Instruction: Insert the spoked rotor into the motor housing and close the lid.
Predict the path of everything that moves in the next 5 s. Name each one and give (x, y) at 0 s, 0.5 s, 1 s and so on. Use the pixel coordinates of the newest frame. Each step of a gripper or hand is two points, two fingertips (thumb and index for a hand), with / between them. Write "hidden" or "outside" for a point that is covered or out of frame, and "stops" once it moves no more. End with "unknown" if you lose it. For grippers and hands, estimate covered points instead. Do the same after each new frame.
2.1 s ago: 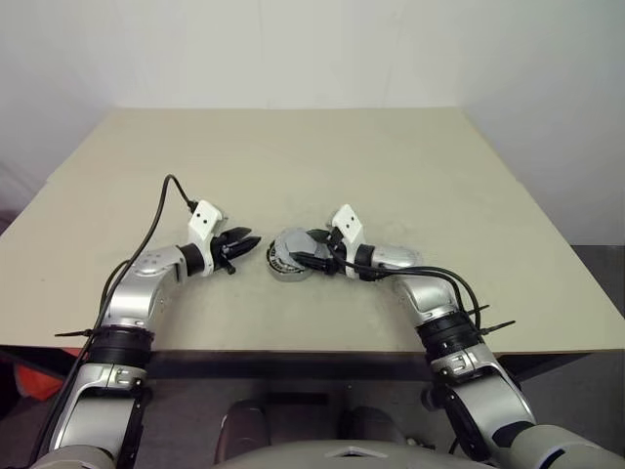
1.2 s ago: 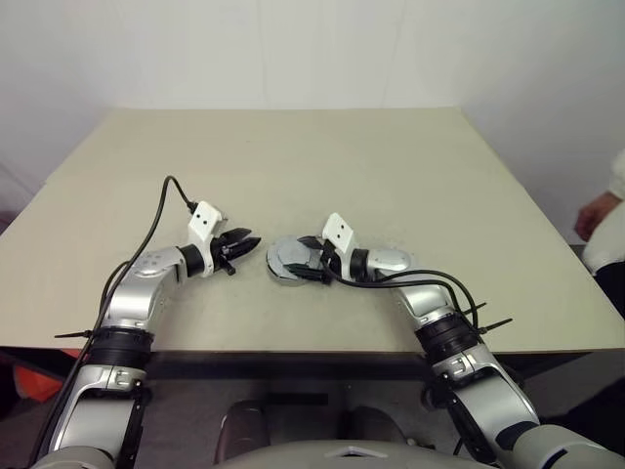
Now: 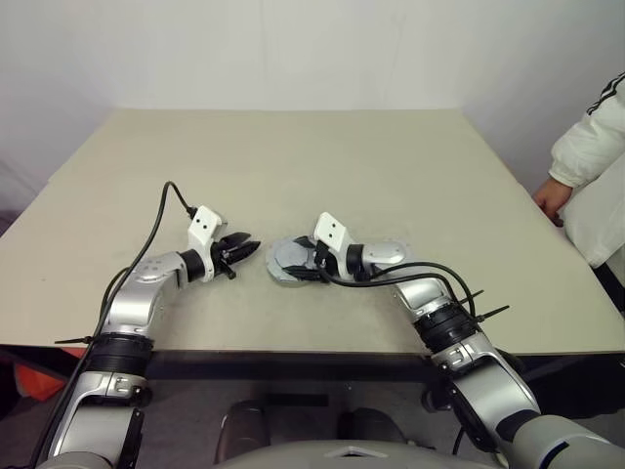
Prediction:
left gripper: (251, 234)/(261, 242) (251, 234)/(261, 242) (252, 234)/(262, 242) (252, 235)/(262, 244) (254, 236)/(264, 244) (261, 237)/(269, 244) (269, 242)/(273, 244) (274, 249)/(278, 252) stops
right gripper: (281, 269)/(293, 240) (282, 271)/(293, 242) (282, 272)/(294, 244) (282, 271)/(294, 243) (283, 271)/(295, 243) (283, 271)/(295, 243) (283, 271)/(296, 243) (283, 270)/(296, 243) (284, 270)/(296, 243) (284, 270)/(297, 243) (292, 269)/(307, 243)
human hand: (561, 225)/(545, 217) (558, 224)/(542, 215) (554, 223)/(540, 214) (554, 222)/(540, 214) (557, 218)/(543, 211) (547, 194)/(533, 197) (486, 190)/(483, 202) (511, 226)/(507, 228) (559, 245)/(549, 236) outside outside

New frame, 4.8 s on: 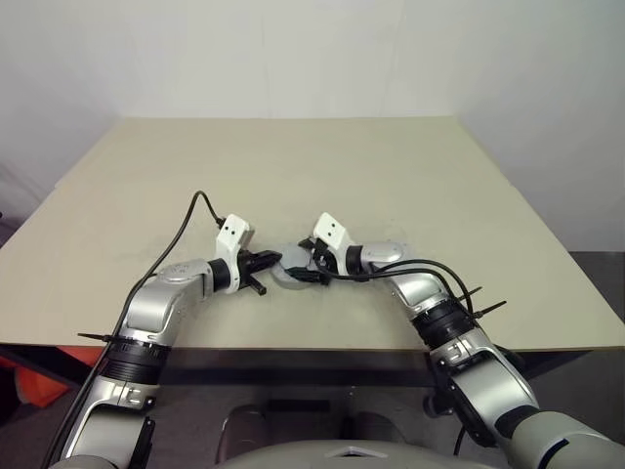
round gray lid: (293, 261) (294, 263) (294, 264) (292, 263) (290, 263) (288, 261) (286, 259) (299, 231) (292, 181) (274, 190) (272, 195)
round gray motor housing: (293, 268) (294, 270) (294, 271) (292, 271) (290, 271) (288, 268) (287, 267) (300, 238) (292, 188) (274, 196) (272, 201)
left gripper: (278, 252)/(282, 255) (278, 250)/(282, 254) (277, 249)/(281, 252) (274, 250)/(278, 253) (271, 250)/(275, 253) (267, 250)/(271, 253) (264, 248)/(268, 251) (259, 234)/(262, 236) (258, 211)/(255, 218) (265, 194)/(261, 220) (267, 188)/(263, 214)
right gripper: (284, 271)/(298, 243) (304, 268)/(321, 243) (317, 264)/(338, 247) (308, 261)/(327, 258) (299, 258)/(317, 269) (285, 253)/(303, 271) (286, 252)/(297, 267) (300, 223)/(307, 239) (295, 173)/(300, 193) (277, 181)/(283, 200) (272, 186)/(279, 205)

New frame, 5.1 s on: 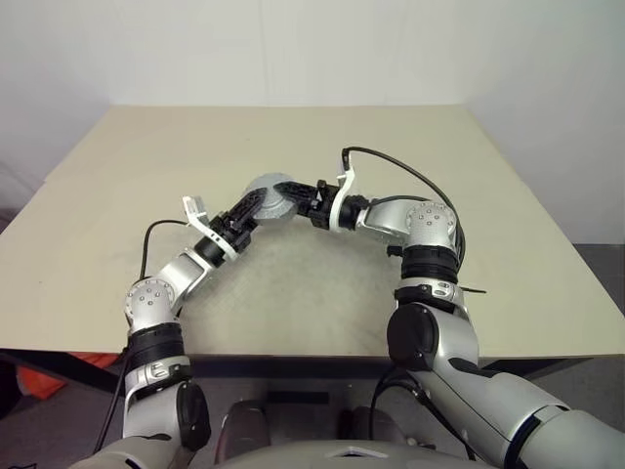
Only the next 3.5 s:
round gray lid: (272, 195) (275, 197) (249, 211) (199, 217) (199, 217) (198, 218) (191, 221) (190, 221)
round gray motor housing: (272, 201) (275, 202) (249, 217) (200, 222) (200, 222) (199, 223) (191, 227) (190, 227)
left gripper: (268, 188)/(263, 212) (269, 188)/(264, 213) (243, 200)/(240, 222) (193, 206)/(195, 228) (185, 186)/(203, 192) (193, 177)/(224, 177) (269, 217)/(295, 238) (266, 216)/(293, 237)
right gripper: (272, 187)/(279, 205) (272, 188)/(281, 209) (297, 176)/(312, 194) (301, 186)/(316, 202) (313, 191)/(335, 195) (329, 201)/(355, 194) (356, 231)/(380, 214) (355, 236)/(378, 218)

